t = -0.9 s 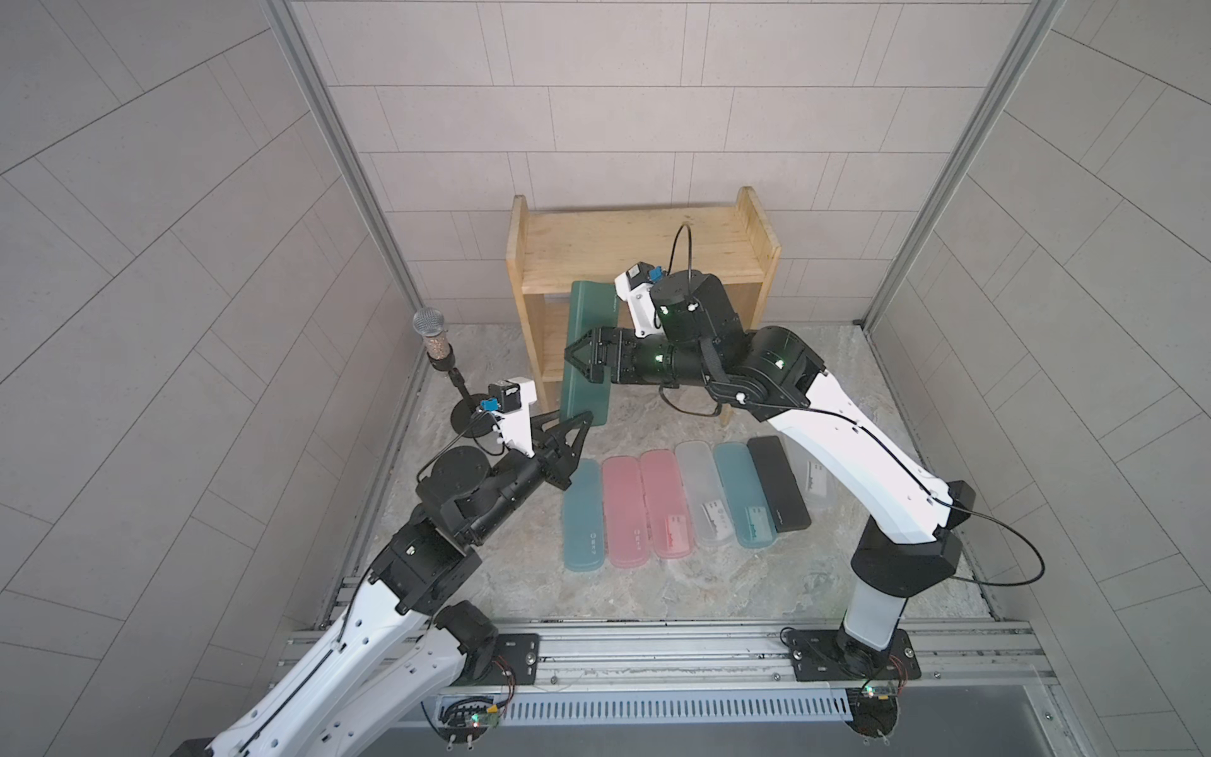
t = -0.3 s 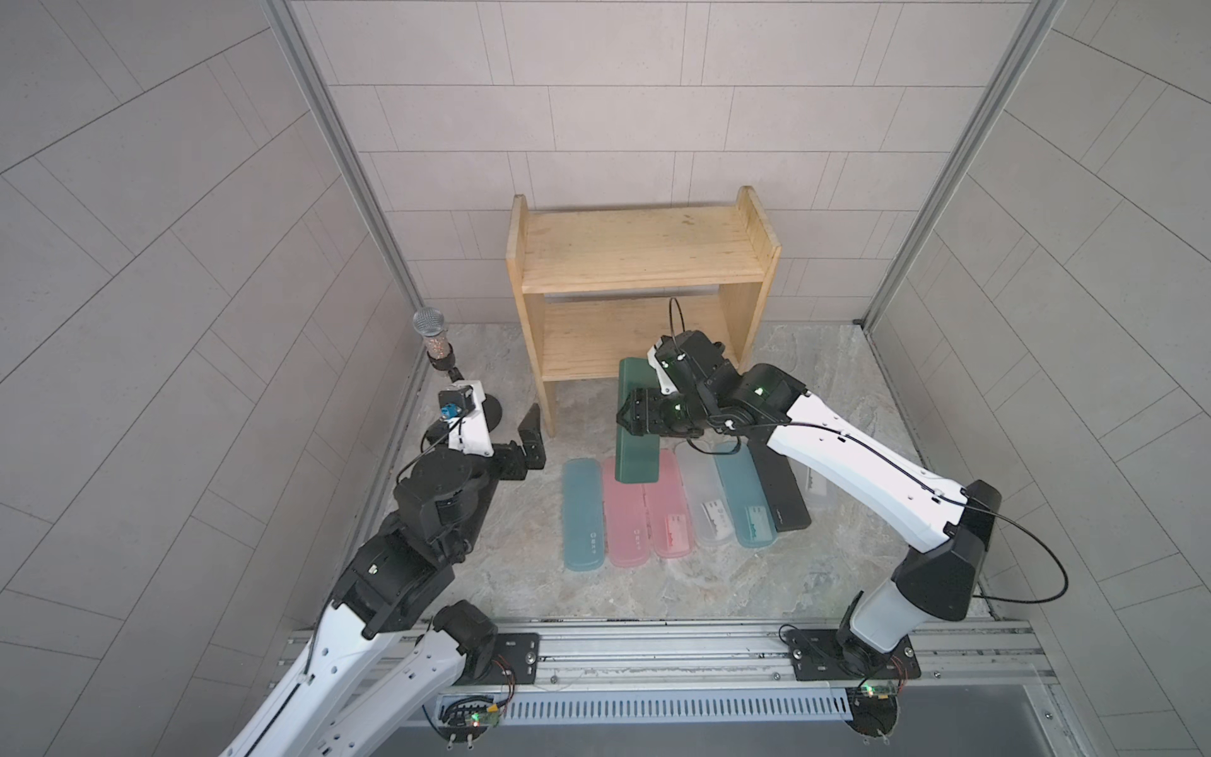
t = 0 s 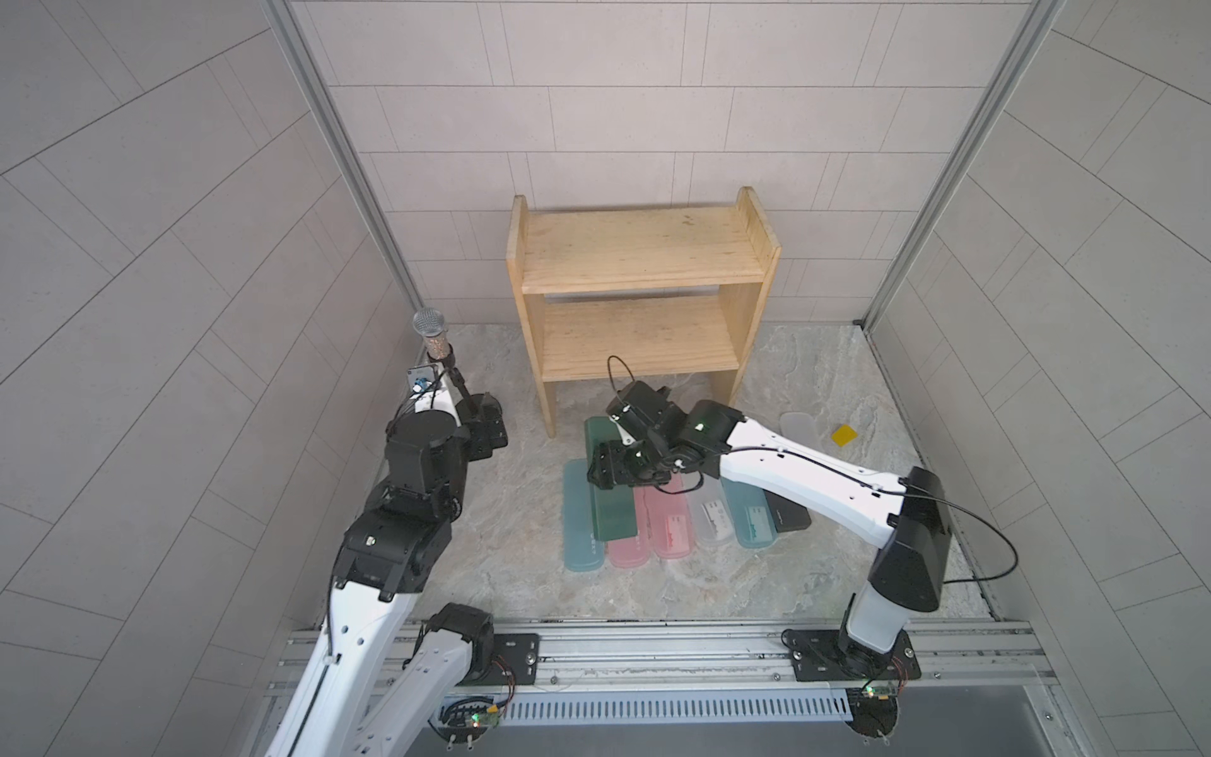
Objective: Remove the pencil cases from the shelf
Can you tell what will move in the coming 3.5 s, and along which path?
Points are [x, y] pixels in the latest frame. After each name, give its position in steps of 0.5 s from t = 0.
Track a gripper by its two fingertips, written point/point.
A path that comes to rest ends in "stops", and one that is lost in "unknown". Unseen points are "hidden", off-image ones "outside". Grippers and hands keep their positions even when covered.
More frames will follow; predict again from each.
dark green pencil case: [609, 479] [544, 509] [540, 523] stops
left gripper: [484, 396]/[498, 403] [476, 422]/[489, 428] [478, 434]/[490, 438] [497, 430]/[508, 432] [504, 437]/[515, 437] [508, 431]/[517, 433] [516, 433]/[525, 433] [522, 430]/[530, 424]
right gripper: [588, 473]/[594, 481] [522, 502]/[527, 511] [513, 497]/[517, 515] [560, 460]/[569, 480] [749, 396]/[753, 419] [782, 430]/[785, 452] [780, 445]/[783, 464] [783, 423]/[780, 451]

